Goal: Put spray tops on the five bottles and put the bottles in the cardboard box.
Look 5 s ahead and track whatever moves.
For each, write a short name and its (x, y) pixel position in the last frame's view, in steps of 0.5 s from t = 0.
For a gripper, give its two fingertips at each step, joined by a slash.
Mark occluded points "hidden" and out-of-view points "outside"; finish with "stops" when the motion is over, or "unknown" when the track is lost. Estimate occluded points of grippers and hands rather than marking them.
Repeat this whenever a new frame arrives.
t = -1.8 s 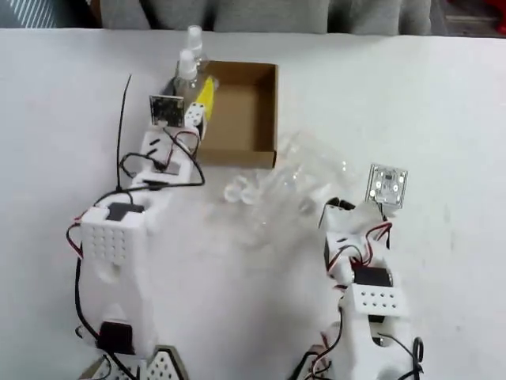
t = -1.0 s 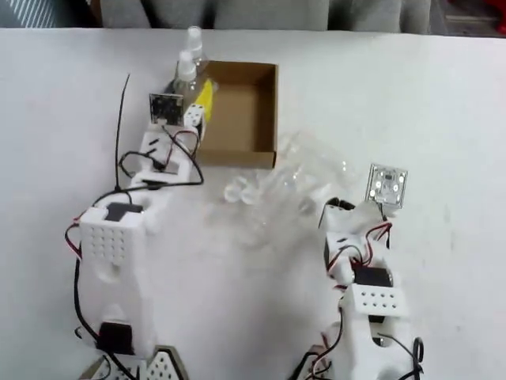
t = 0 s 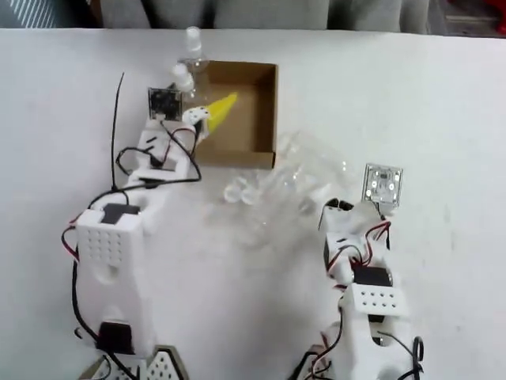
left gripper: (172, 83)/(236, 93) (170, 85)/(237, 99) (166, 92)/(224, 104) (158, 109)/(190, 108) (141, 150)/(166, 150) (129, 190)/(150, 190) (123, 212)/(142, 212) (119, 220)/(134, 223) (130, 233)/(146, 237) (138, 241)/(153, 245) (138, 241)/(153, 245)
right gripper: (333, 201)/(342, 203) (333, 201)/(342, 203) (333, 201)/(342, 203) (333, 201)/(342, 203) (331, 208)/(341, 209) (330, 218)/(340, 218) (316, 201)/(330, 201) (294, 196)/(310, 194) (289, 188)/(309, 186) (285, 182)/(311, 179) (278, 182)/(310, 179)

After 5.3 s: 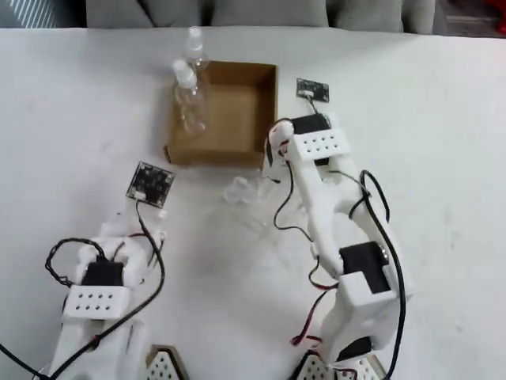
clear plastic bottle: (275, 207) (276, 209) (281, 219) (293, 229) (304, 217) (242, 234) (202, 244) (198, 244) (184, 246) (181, 250) (181, 251)
white spray top: (232, 193) (229, 202) (223, 225) (223, 225) (224, 225) hidden hidden hidden (232, 224) stops
white spray top: (249, 196) (247, 211) (246, 233) (245, 234) (245, 234) hidden hidden hidden (252, 233) stops
left gripper: (138, 241)/(153, 245) (138, 241)/(153, 245) (138, 241)/(153, 245) (138, 241)/(153, 245) (138, 241)/(153, 245) (109, 234)/(126, 234) (91, 226)/(109, 223) (90, 218)/(108, 215) (93, 218)/(111, 215) (91, 213)/(111, 211) (109, 220)/(133, 219)
right gripper: (274, 182)/(310, 179) (271, 182)/(307, 180) (273, 187)/(304, 184) (277, 200)/(306, 197) (285, 188)/(316, 187) (219, 214)/(246, 205) (178, 228)/(204, 214) (177, 224)/(205, 211) (224, 216)/(247, 208) (271, 225)/(288, 221) (294, 230)/(309, 228)

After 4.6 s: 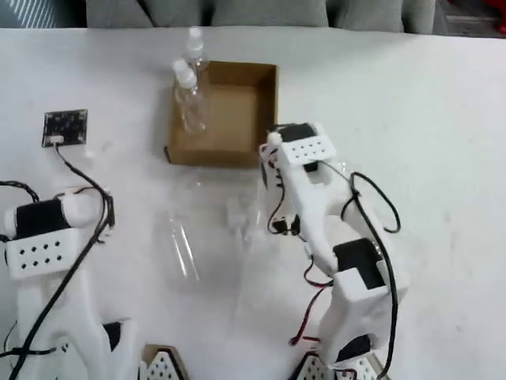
left gripper: (90, 212)/(111, 210) (114, 222)/(139, 222) (137, 232)/(167, 234) (161, 241)/(195, 245) (154, 238)/(195, 238) (155, 238)/(196, 237) (162, 241)/(198, 241) (162, 240)/(198, 240) (160, 240)/(198, 240) (159, 239)/(200, 240) (158, 240)/(205, 239)
right gripper: (280, 227)/(296, 225) (297, 231)/(312, 229) (315, 235)/(328, 234) (332, 239)/(345, 238) stops

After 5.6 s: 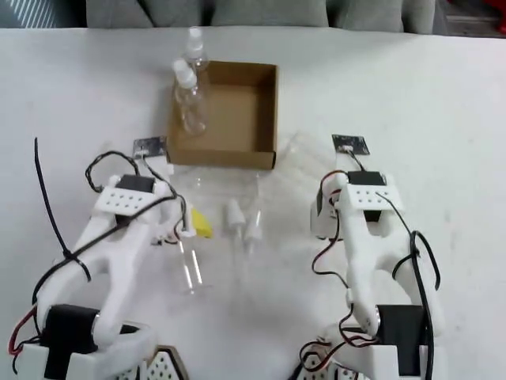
left gripper: (157, 241)/(210, 237) (158, 245)/(211, 239) (164, 245)/(206, 242) (167, 240)/(207, 238) (166, 241)/(220, 235) (166, 247)/(218, 239) (166, 248)/(219, 237) (166, 247)/(218, 236) (167, 240)/(219, 230) stops

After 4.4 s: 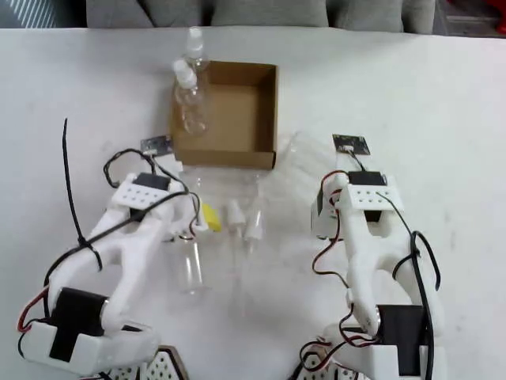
clear plastic bottle: (190, 256) (189, 256) (188, 256) (183, 254) (181, 240) (178, 213) (156, 179) (140, 173) (125, 190) (111, 186) (111, 186)
left gripper: (167, 239)/(218, 231) (166, 239)/(217, 232) (165, 241)/(214, 233) (162, 238)/(205, 235) (165, 223)/(201, 223) (163, 187)/(201, 188) (135, 154)/(178, 153) (121, 155)/(164, 153) (108, 177)/(153, 172) (94, 174)/(135, 165) (94, 174)/(135, 165)
right gripper: (332, 240)/(345, 239) (332, 240)/(345, 239) (332, 240)/(345, 239) (332, 240)/(345, 239) (332, 240)/(345, 239) (332, 240)/(345, 239) (332, 240)/(345, 239) (319, 239)/(331, 238) (293, 221)/(307, 218) (251, 230)/(270, 222) (244, 234)/(267, 223)

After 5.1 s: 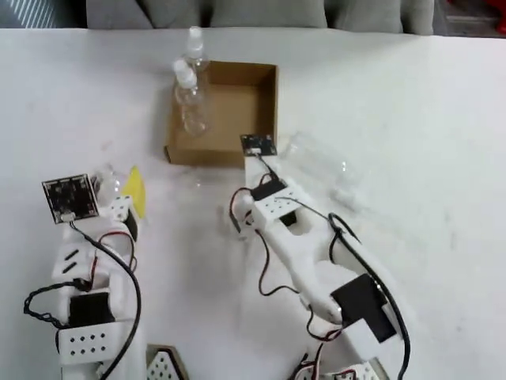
clear plastic bottle: (111, 186) (111, 186) (111, 186) (133, 186) (160, 185) (192, 181) (196, 186) stops
white spray top: (253, 233) (250, 233) (247, 233) (265, 209) (287, 179) (315, 120) (248, 96) (203, 88) (191, 106) (189, 120) (191, 137)
left gripper: (94, 174)/(135, 165) (94, 174)/(135, 165) (94, 174)/(135, 165) (118, 171)/(160, 167) (147, 167)/(190, 168) (181, 159)/(226, 166) (185, 166)/(228, 176) (187, 169)/(229, 181) stops
right gripper: (243, 234)/(266, 223) (241, 232)/(263, 221) (240, 230)/(259, 221) (256, 206)/(276, 198) (276, 175)/(298, 170) (297, 116)/(325, 112) (226, 90)/(262, 76) (179, 82)/(218, 62) (170, 99)/(204, 84) (168, 115)/(200, 99) (173, 133)/(201, 118)

